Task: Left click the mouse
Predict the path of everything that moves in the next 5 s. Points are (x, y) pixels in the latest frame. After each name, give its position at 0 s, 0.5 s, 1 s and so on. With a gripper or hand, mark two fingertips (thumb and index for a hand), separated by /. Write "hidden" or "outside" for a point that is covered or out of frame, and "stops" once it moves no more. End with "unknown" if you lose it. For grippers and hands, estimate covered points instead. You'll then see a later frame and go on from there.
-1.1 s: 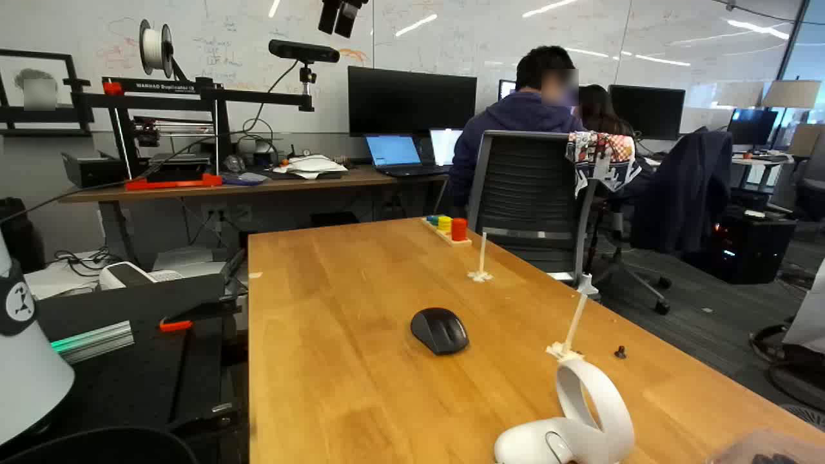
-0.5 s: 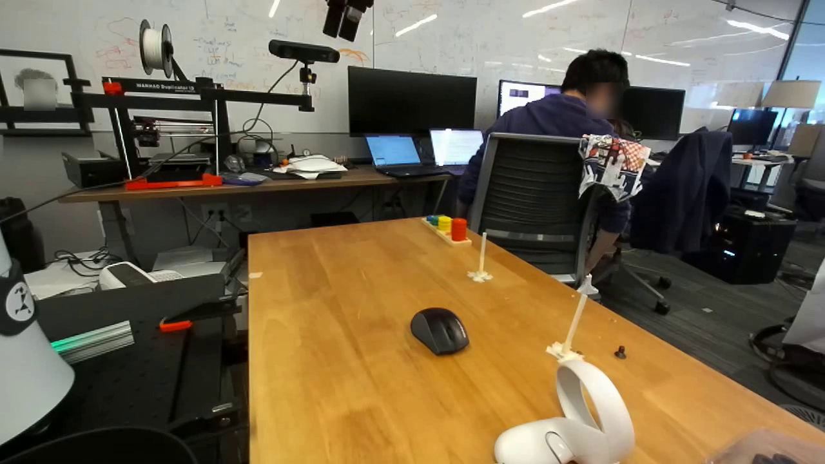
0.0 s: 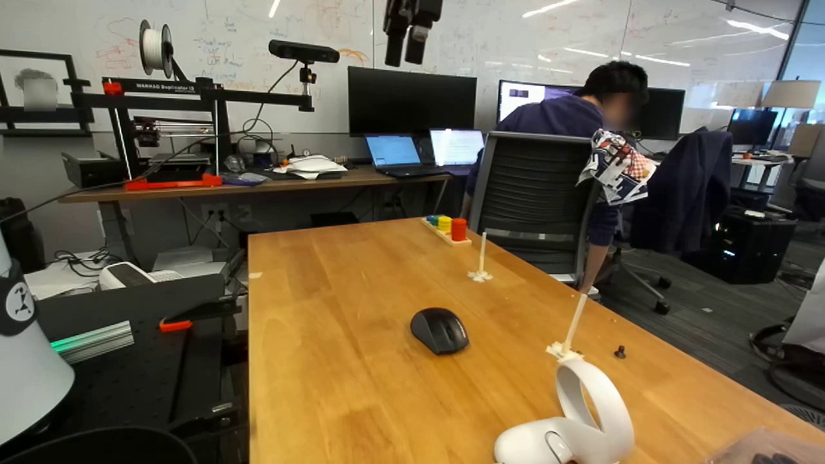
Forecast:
gray backpack: hidden hidden (616, 303) (626, 280) (643, 263) (629, 259) (616, 267) (616, 286) (617, 298) (619, 307) (620, 309)
human hand: outside outside (628, 268)/(634, 275) (648, 229)/(656, 234) (691, 181)/(700, 186) (688, 195)/(698, 201) (617, 251)/(623, 260) (592, 281)/(597, 289) (587, 295)/(594, 302) (594, 308)/(602, 314) outside
gripper: (415, 63)/(394, 67) (478, 98)/(469, 97) (480, 155)/(480, 155) (470, 207)/(470, 207) (462, 243)/(462, 243) (461, 268)/(461, 268) (459, 292)/(458, 291) (460, 311)/(460, 311) (460, 327)/(460, 327) (465, 330)/(465, 329) (464, 316)/(464, 316)

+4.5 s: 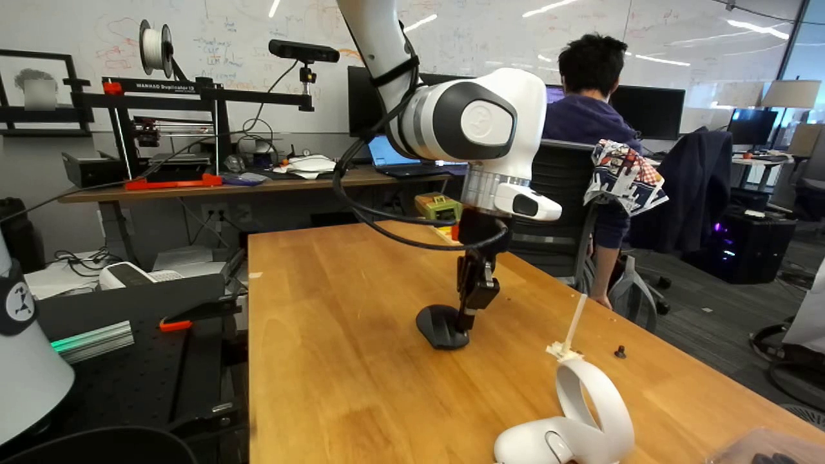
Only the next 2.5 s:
patterned cloth: (627, 177) (626, 174) (625, 170) (623, 171) (617, 223) hidden
gripper: (465, 330)/(465, 329) (464, 320)/(464, 319) (489, 230)/(489, 230) (504, 141)/(504, 141) (480, 81)/(480, 81) (507, 37)/(502, 40)

